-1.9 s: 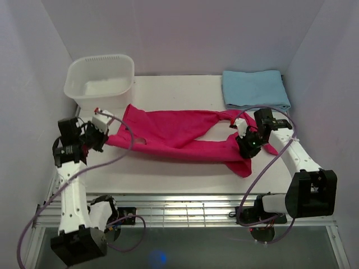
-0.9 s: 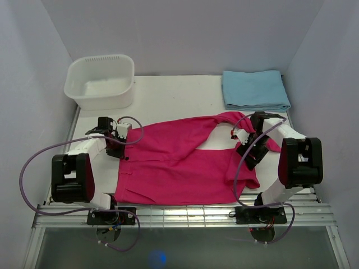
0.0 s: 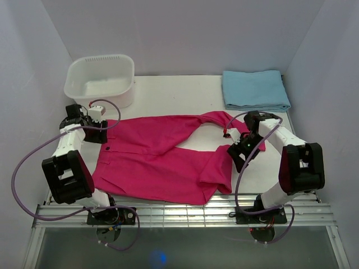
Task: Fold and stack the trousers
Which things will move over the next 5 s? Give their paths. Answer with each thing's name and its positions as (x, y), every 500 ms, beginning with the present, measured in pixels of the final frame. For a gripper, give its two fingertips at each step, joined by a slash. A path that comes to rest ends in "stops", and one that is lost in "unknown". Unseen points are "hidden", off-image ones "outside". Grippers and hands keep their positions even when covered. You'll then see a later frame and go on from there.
pink trousers: (168, 157) (168, 157) (168, 157) (168, 157) (170, 156) (169, 156) (167, 156) (168, 157) (170, 157) (174, 157) (179, 159)
robot's left gripper: (96, 139)/(107, 141) (103, 149)/(110, 150) (105, 152)/(111, 153) (106, 152)/(112, 152) (106, 152)/(112, 152) (106, 153)/(111, 153) (105, 151)/(111, 151) (105, 151)/(111, 151) (105, 151)/(110, 151) (102, 153)/(102, 153) (91, 141)/(96, 142)
robot's right gripper: (238, 171)/(246, 163) (233, 165)/(233, 165) (243, 144)/(248, 141) (228, 169)/(235, 167) (232, 165)/(232, 165) (213, 156)/(214, 155) (199, 171)/(205, 160) (229, 168)/(234, 164) (232, 169)/(233, 168) (277, 174)/(277, 174) (292, 169)/(301, 163)

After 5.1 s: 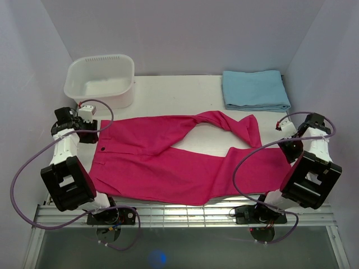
pink trousers: (181, 159) (179, 158) (173, 153) (172, 152) (171, 151) (171, 152) stops
robot's left gripper: (90, 138)/(98, 139) (105, 157)/(106, 157) (89, 150)/(91, 149) (93, 141)/(101, 142) (95, 132)/(105, 133) (104, 113)/(114, 123) (170, 131)/(176, 147) (189, 138)/(198, 148) (192, 134)/(192, 134) (188, 142)/(188, 142) (203, 131)/(203, 131)
robot's right gripper: (288, 163)/(297, 158) (268, 174)/(273, 172) (263, 165)/(269, 162) (236, 131)/(244, 125) (228, 138)/(228, 137) (203, 117)/(203, 117) (201, 128)/(201, 128) (201, 116)/(201, 116) (212, 118)/(215, 121) (231, 128)/(239, 116) (218, 139)/(223, 125)

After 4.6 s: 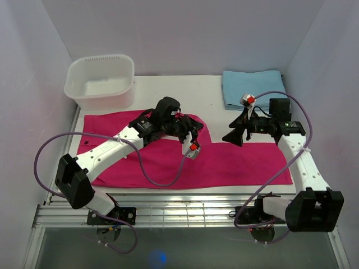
robot's left gripper: (203, 128)/(203, 128) (200, 142)/(200, 142) (189, 167)/(189, 167) (187, 172)/(187, 172) (187, 173)/(187, 173) (185, 174)/(185, 174) (185, 174)/(185, 174) (186, 174)/(186, 174) (186, 173)/(186, 173) (189, 157)/(185, 161) (147, 109)/(149, 117)
robot's right gripper: (222, 138)/(228, 126) (200, 145)/(200, 127) (199, 153)/(192, 135) (191, 167)/(180, 151) (183, 165)/(175, 156) (183, 158)/(177, 151) (182, 154)/(176, 146) (180, 163)/(172, 155) (180, 165)/(179, 165) (187, 138)/(187, 138) (229, 104)/(229, 104)

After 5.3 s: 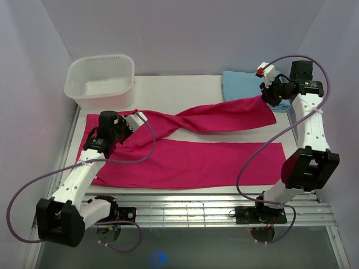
robot's left gripper: (125, 127)/(127, 130) (104, 150)/(106, 150) (105, 143)/(108, 144) (190, 131)/(191, 136) (212, 143)/(211, 147) (218, 145)/(217, 149) (217, 146)/(217, 146) (218, 119)/(218, 119) (200, 104)/(205, 106) (115, 91)/(122, 91) (98, 142)/(102, 140)
robot's right gripper: (261, 99)/(261, 99) (270, 117)/(270, 117) (269, 135)/(269, 135) (267, 136)/(267, 136) (265, 136)/(265, 136) (264, 136)/(264, 136) (264, 136)/(264, 136) (263, 143)/(263, 143) (265, 146)/(265, 146) (280, 130)/(280, 130) (287, 137)/(287, 137)

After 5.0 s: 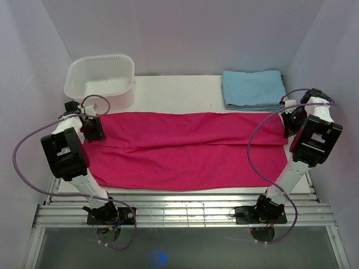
pink trousers: (181, 151) (181, 152) (181, 152) (181, 152) (182, 151) (182, 151) (181, 153) (180, 158) (179, 161) (179, 161) (179, 158)
robot's left gripper: (101, 139)/(105, 138) (86, 146)/(90, 144) (85, 129)/(95, 128) (99, 135)/(105, 134) (94, 134)/(101, 133) (97, 133)/(104, 134) (90, 151)/(95, 151) (74, 116)/(83, 120) (84, 122)/(91, 125) (86, 128)/(89, 130) (87, 130)/(87, 130)
robot's right gripper: (286, 137)/(286, 137) (284, 136)/(286, 135) (284, 138)/(293, 134) (270, 169)/(272, 168) (279, 166)/(282, 165) (259, 128)/(261, 127) (263, 144)/(263, 144) (268, 126)/(276, 117) (259, 120)/(265, 111) (253, 128)/(257, 119) (256, 124)/(256, 124)

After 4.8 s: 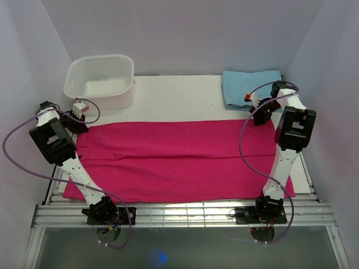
pink trousers: (179, 161) (180, 154) (180, 150) (180, 158) (180, 163) (181, 160) stops
robot's left gripper: (87, 129)/(88, 130) (87, 127)/(87, 127) (80, 102)/(80, 102) (76, 140)/(76, 140) (81, 160)/(81, 160) (85, 155)/(85, 155) (79, 152)/(79, 152) (64, 145)/(74, 153) (79, 150)/(87, 155) (98, 142)/(104, 147) (144, 125)/(150, 128)
robot's right gripper: (255, 126)/(256, 122) (258, 117)/(258, 117) (269, 101)/(269, 101) (276, 163)/(276, 163) (271, 188)/(271, 188) (279, 158)/(279, 158) (275, 174)/(275, 172) (294, 160)/(299, 142) (266, 163)/(270, 155) (265, 155)/(270, 149) (210, 153)/(211, 146)

